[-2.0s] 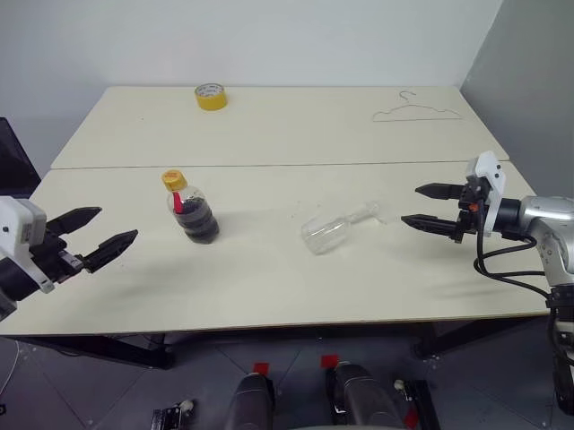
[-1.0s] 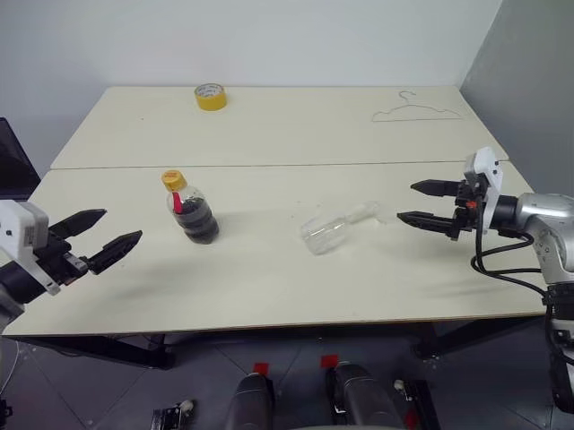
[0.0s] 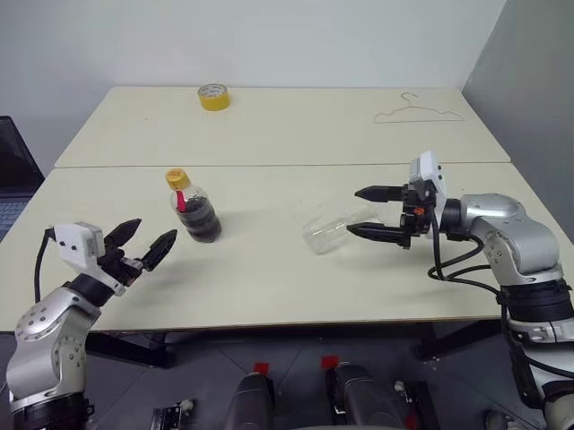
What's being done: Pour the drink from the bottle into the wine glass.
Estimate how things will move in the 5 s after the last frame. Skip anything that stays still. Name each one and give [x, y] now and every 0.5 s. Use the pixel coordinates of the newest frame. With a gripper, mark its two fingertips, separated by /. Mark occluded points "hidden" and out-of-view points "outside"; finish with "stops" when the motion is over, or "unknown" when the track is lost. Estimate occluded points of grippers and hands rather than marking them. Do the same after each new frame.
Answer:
plastic bottle of dark drink: [196, 211] [196, 211] [196, 211] [196, 211] [197, 211] [219, 213] [247, 215] [265, 215] [270, 219] [281, 239] [279, 234]
yellow bottle cap: [178, 178] [178, 178] [178, 178] [178, 178] [180, 179] [206, 180] [237, 182] [260, 182] [266, 187] [276, 208] [275, 203]
left gripper: [142, 219]/[177, 230] [157, 210]/[192, 220] [177, 207]/[214, 217] [184, 206]/[222, 216] [187, 203]/[222, 211] [209, 205]/[242, 214] [237, 208]/[267, 217] [255, 209]/[285, 220] [262, 211]/[291, 225] [279, 223]/[303, 246] [274, 219]/[300, 238]
right gripper: [346, 228]/[354, 193] [344, 228]/[352, 195] [343, 227]/[352, 193] [342, 225]/[351, 193] [342, 225]/[351, 192] [306, 211]/[322, 180] [263, 196]/[287, 167] [241, 183]/[263, 164] [246, 187]/[256, 175] [257, 216]/[260, 196] [258, 212]/[266, 180]

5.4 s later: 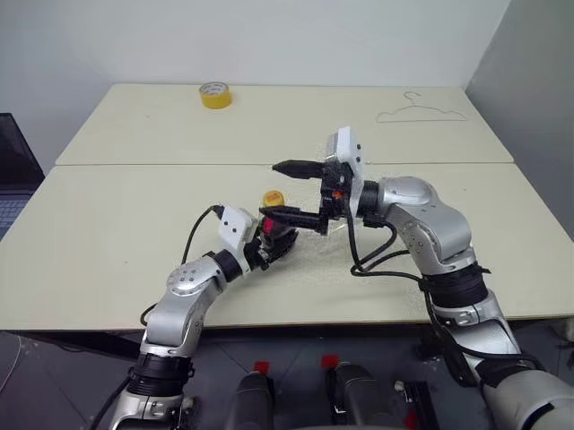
plastic bottle of dark drink: [278, 230] [274, 222] [272, 221] [271, 220] [272, 219] [278, 231] [281, 237] [282, 238] [278, 231] [274, 223] [274, 223]
yellow bottle cap: [274, 200] [273, 192] [270, 190] [269, 189] [271, 187] [273, 200] [275, 208] [276, 210] [274, 201] [272, 192] [273, 192]
left gripper: [271, 215]/[299, 232] [263, 211]/[293, 222] [260, 211]/[290, 220] [259, 209]/[289, 220] [259, 209]/[289, 219] [271, 216]/[297, 233] [277, 221]/[301, 243] [278, 222]/[301, 247] [271, 215]/[297, 235] [264, 209]/[292, 223] [264, 209]/[292, 223]
right gripper: [259, 210]/[272, 168] [248, 187]/[267, 166] [247, 187]/[262, 172] [246, 196]/[268, 174] [251, 191]/[267, 176] [259, 208]/[267, 191] [264, 226]/[269, 197] [266, 242]/[271, 198] [253, 217]/[270, 180] [238, 188]/[267, 162] [240, 187]/[270, 166]

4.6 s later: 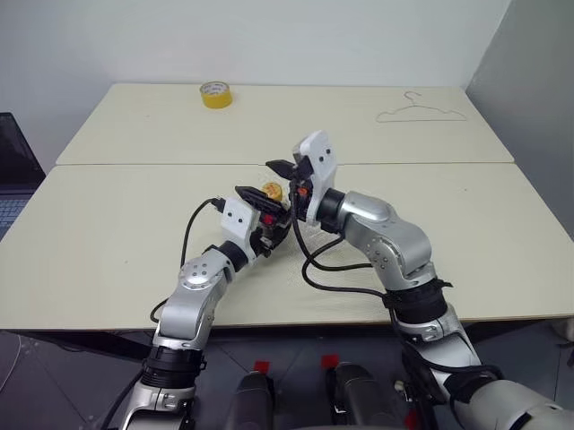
yellow bottle cap: [272, 192] [274, 192] [277, 189] [275, 188] [273, 187] [274, 190] [277, 188] [279, 187] [279, 186] [280, 185] [284, 187]
right gripper: [235, 187]/[265, 163] [241, 187]/[271, 167] [255, 189]/[283, 168] [250, 193]/[279, 170] [246, 196]/[274, 173] [237, 186]/[267, 166] [248, 181]/[279, 163] [256, 183]/[283, 167] [262, 186]/[283, 172] [267, 186]/[282, 176] [272, 189]/[285, 178]

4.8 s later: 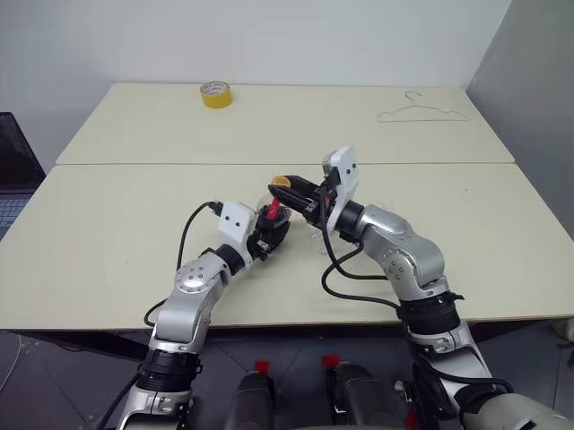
plastic bottle of dark drink: [274, 217] [281, 221] [285, 228] [281, 224] [268, 216] [235, 211] [201, 206] [172, 202] [168, 204] stops
yellow bottle cap: [281, 185] [290, 190] [293, 199] [317, 170] [363, 138] [382, 162] [401, 186] [416, 205] hidden hidden [416, 204]
left gripper: [261, 209]/[291, 222] [270, 211]/[298, 225] [278, 215]/[304, 230] [272, 213]/[299, 228] [256, 209]/[285, 221] [222, 205]/[253, 214] [188, 200]/[220, 206] [159, 197]/[192, 200] [150, 200]/[193, 203] [142, 196]/[189, 198] [134, 190]/[181, 189]
right gripper: [268, 186]/[283, 176] [278, 193]/[289, 180] [284, 207]/[290, 189] [307, 175]/[317, 162] [352, 140]/[365, 131] [371, 164]/[386, 156] [391, 188]/[408, 182] [404, 205]/[428, 202] [401, 185]/[436, 184] [394, 173]/[435, 172] [387, 168]/[429, 166]

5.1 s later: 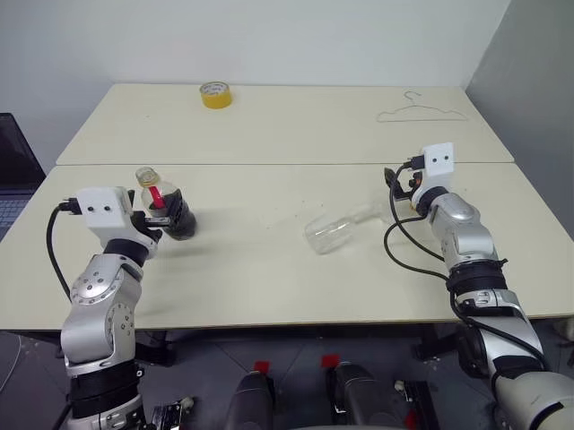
clear wine glass: [341, 227] [341, 227] [341, 227] [341, 227] [339, 224] [320, 173] [291, 148] [301, 178] [286, 183] [276, 188] [272, 207]
left gripper: [131, 190]/[178, 189] [98, 142]/[152, 152] [214, 204]/[242, 237] [256, 232]/[278, 269] [258, 237]/[280, 272] [229, 227]/[260, 252] [213, 228]/[250, 240] [221, 234]/[257, 243] [218, 232]/[255, 241] [217, 234]/[252, 243] [215, 234]/[250, 244]
right gripper: [386, 168]/[428, 166] [373, 153]/[413, 143] [369, 187]/[381, 152] [354, 226]/[348, 190] [353, 226]/[349, 210] [326, 187]/[332, 178] [285, 168]/[299, 166] [295, 189]/[307, 189] [282, 197]/[294, 196] [273, 202]/[286, 199] [269, 225]/[289, 196]

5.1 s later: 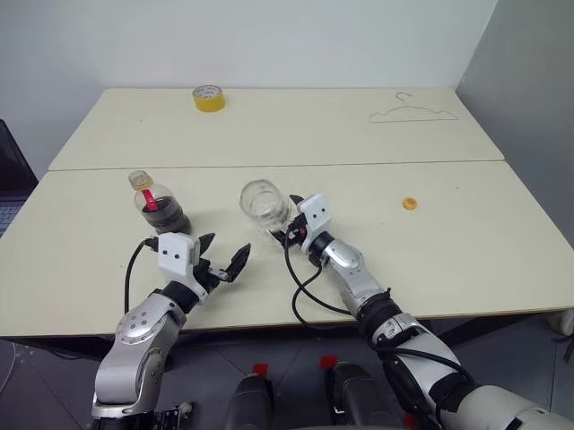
clear wine glass: [271, 211] [268, 219] [273, 211] [280, 201] [294, 191] [291, 198] [287, 205] stops
left gripper: [215, 234]/[250, 244] [215, 232]/[251, 242] [215, 232]/[251, 242] [215, 231]/[251, 242] [215, 232]/[251, 242] [215, 232]/[250, 242] [214, 232]/[249, 243] [216, 230]/[251, 241] [216, 228]/[251, 239] [203, 224]/[239, 237] [177, 224]/[221, 235]
right gripper: [268, 230]/[290, 195] [274, 236]/[291, 196] [270, 231]/[291, 202] [274, 219]/[290, 207] [277, 207]/[287, 203] [272, 218]/[295, 208] [267, 229]/[302, 212] [274, 228]/[306, 210] [278, 228]/[308, 210] [288, 233]/[313, 210] [300, 243]/[318, 212]

